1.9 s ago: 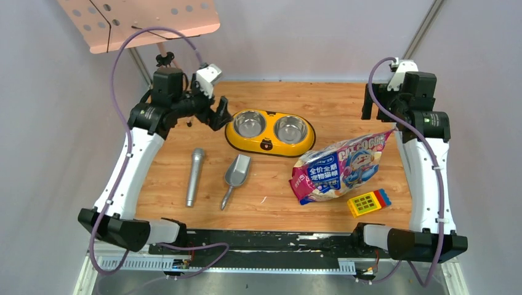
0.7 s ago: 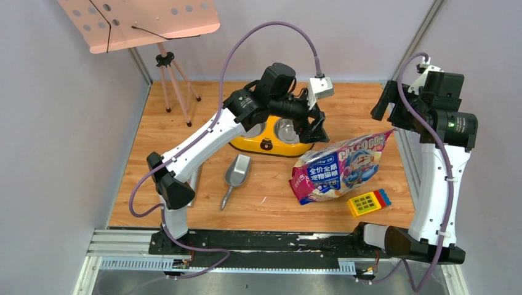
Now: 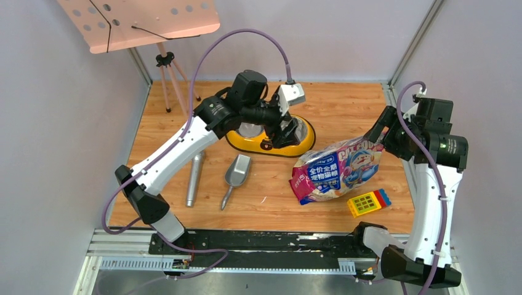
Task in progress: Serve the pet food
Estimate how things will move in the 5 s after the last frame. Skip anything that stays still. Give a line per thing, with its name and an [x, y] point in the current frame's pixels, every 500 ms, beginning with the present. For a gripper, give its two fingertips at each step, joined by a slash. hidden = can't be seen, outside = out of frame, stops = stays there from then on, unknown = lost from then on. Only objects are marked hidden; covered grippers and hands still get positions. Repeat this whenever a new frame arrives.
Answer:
pink and blue pet food bag: [338, 170] [338, 170] [337, 170] [339, 168] [340, 166] [340, 166] [339, 166] [331, 160] [318, 156] [311, 154] [311, 154]
yellow double pet bowl: [270, 133] [270, 133] [270, 133] [270, 133] [270, 133] [270, 133] [264, 133] [252, 133] [241, 132] [237, 131] [237, 131]
robot's left gripper: [293, 122]/[300, 143] [290, 142]/[294, 159] [305, 162]/[304, 180] [319, 175]/[317, 195] [270, 134]/[283, 147] [281, 133]/[285, 134] [276, 129]/[276, 129] [257, 126]/[261, 127] [251, 111]/[262, 116] [262, 128]/[269, 134] [268, 160]/[276, 165]
robot's right gripper: [365, 136]/[386, 148] [354, 135]/[367, 144] [353, 141]/[357, 144] [355, 135]/[356, 136] [355, 132]/[356, 133] [355, 133]/[356, 133] [353, 132]/[354, 132] [337, 125]/[338, 126] [314, 122]/[315, 122] [330, 99]/[338, 102] [342, 137]/[349, 143]

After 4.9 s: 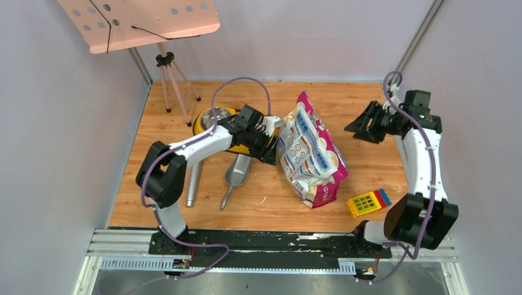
robot's left gripper: [268, 159]/[276, 164] [281, 149]/[289, 155] [268, 118]/[282, 128] [290, 102]/[298, 121] [296, 126]/[302, 141] [293, 127]/[301, 142] [300, 116]/[310, 129] [308, 117]/[319, 130] [306, 124]/[319, 139] [304, 128]/[312, 137] [315, 135]/[317, 138]
robot's right gripper: [345, 128]/[352, 134] [326, 159]/[333, 164] [345, 128]/[353, 131] [336, 134]/[342, 137] [324, 150]/[327, 152] [324, 153]/[325, 154] [322, 148]/[325, 150] [317, 144]/[317, 145] [310, 141]/[310, 141] [311, 140]/[312, 140] [318, 141]/[318, 142]

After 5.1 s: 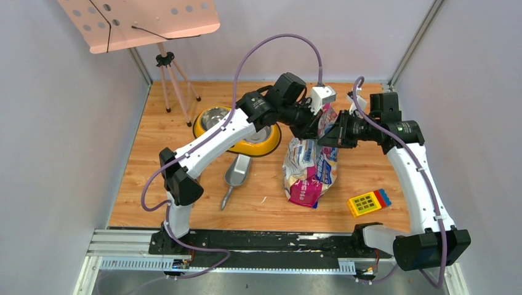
pink and blue pet food bag: [311, 156] [310, 154] [309, 153] [309, 153] [309, 153] [313, 147] [318, 141] stops
robot's left gripper: [317, 137]/[317, 137] [300, 124]/[300, 124] [284, 106]/[296, 117] [302, 96]/[316, 109] [304, 103]/[313, 112] [304, 101]/[304, 101] [300, 79]/[316, 91] [297, 96]/[309, 114] [306, 117]/[312, 121] [301, 113]/[304, 116] [257, 110]/[274, 130]
robot's right gripper: [319, 142]/[320, 142] [333, 136]/[334, 137] [332, 128]/[343, 128] [328, 112]/[341, 114] [327, 112]/[334, 113] [350, 107]/[351, 107] [352, 89]/[366, 90] [342, 113]/[356, 115] [341, 120]/[345, 121] [356, 120]/[358, 121] [344, 117]/[372, 119]

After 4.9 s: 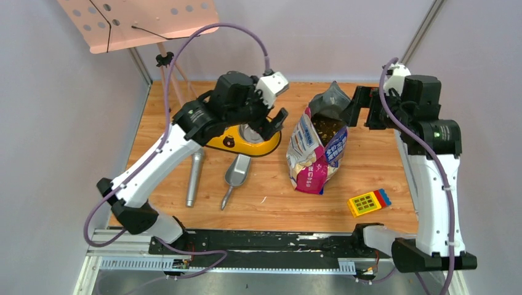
grey metal scoop: [236, 178] [236, 178] [236, 178] [236, 178] [236, 178] [236, 178] [237, 178] [247, 165] [262, 143] [265, 135] [268, 132]
robot's left gripper: [265, 106]/[283, 126] [226, 162]/[240, 180] [212, 152]/[231, 163] [222, 153]/[239, 163] [227, 162]/[235, 167] [223, 174]/[231, 177] [229, 175]/[229, 175] [237, 155]/[237, 155] [258, 131]/[258, 131] [263, 124]/[263, 124] [265, 121]/[265, 121]
robot's right gripper: [341, 114]/[368, 116] [343, 155]/[370, 160] [343, 156]/[370, 157] [342, 156]/[369, 155] [341, 149]/[365, 145] [339, 148]/[363, 144] [339, 147]/[362, 142] [343, 124]/[368, 117] [321, 110]/[334, 101] [296, 128]/[306, 121] [287, 125]/[292, 122]

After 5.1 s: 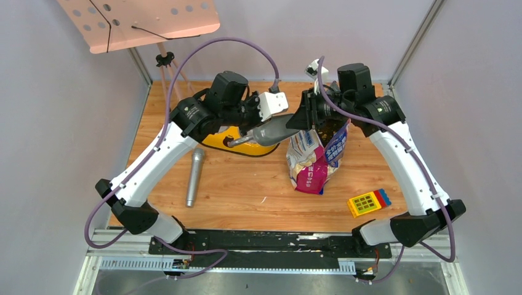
grey metal scoop: [269, 132] [273, 130] [284, 114] [289, 106] [289, 107] [289, 111] [287, 124] [284, 131] [284, 134] [283, 129] [281, 127]
robot's left gripper: [265, 121]/[265, 121] [258, 100]/[270, 122] [247, 104]/[254, 109] [257, 108]/[257, 108] [258, 111]/[258, 110] [259, 114]/[259, 114] [257, 128]/[258, 128] [252, 134]/[252, 135] [253, 136]/[253, 137] [252, 119]/[255, 124] [255, 114]/[256, 114]
robot's right gripper: [287, 125]/[290, 123] [291, 122]/[292, 122] [313, 104]/[313, 104] [310, 101]/[311, 101] [310, 103]/[310, 103] [309, 104]/[310, 104] [314, 99]/[327, 93] [297, 117]/[302, 100] [287, 125]/[288, 118] [287, 120]/[288, 119] [285, 119]/[286, 118]

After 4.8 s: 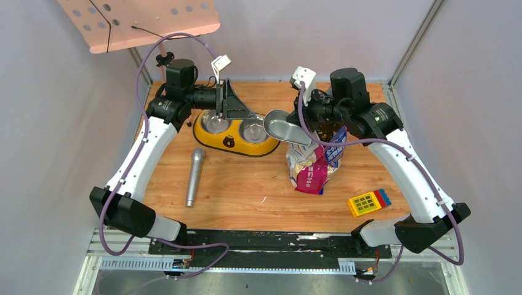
grey metal scoop: [281, 126] [281, 128] [274, 135] [252, 154] [236, 168] [239, 161] [251, 130] [271, 96] [287, 81] [288, 80] [282, 89]
robot's left gripper: [254, 116]/[256, 116] [256, 113]/[256, 113] [255, 116]/[256, 116] [241, 122]/[242, 123] [218, 162]/[221, 163] [222, 149]/[224, 151] [233, 132]/[235, 135] [238, 82]/[241, 86] [270, 75]/[273, 77] [269, 72]/[272, 75] [264, 78]/[267, 81]
robot's right gripper: [287, 119]/[287, 118] [285, 119]/[286, 118] [282, 106]/[301, 88] [318, 13]/[333, 23] outside/[339, 7] outside/[341, 12] [348, 15]/[359, 28] [342, 94]/[369, 93] [351, 94]/[379, 96] [344, 98]/[364, 100] [347, 109]/[350, 109]

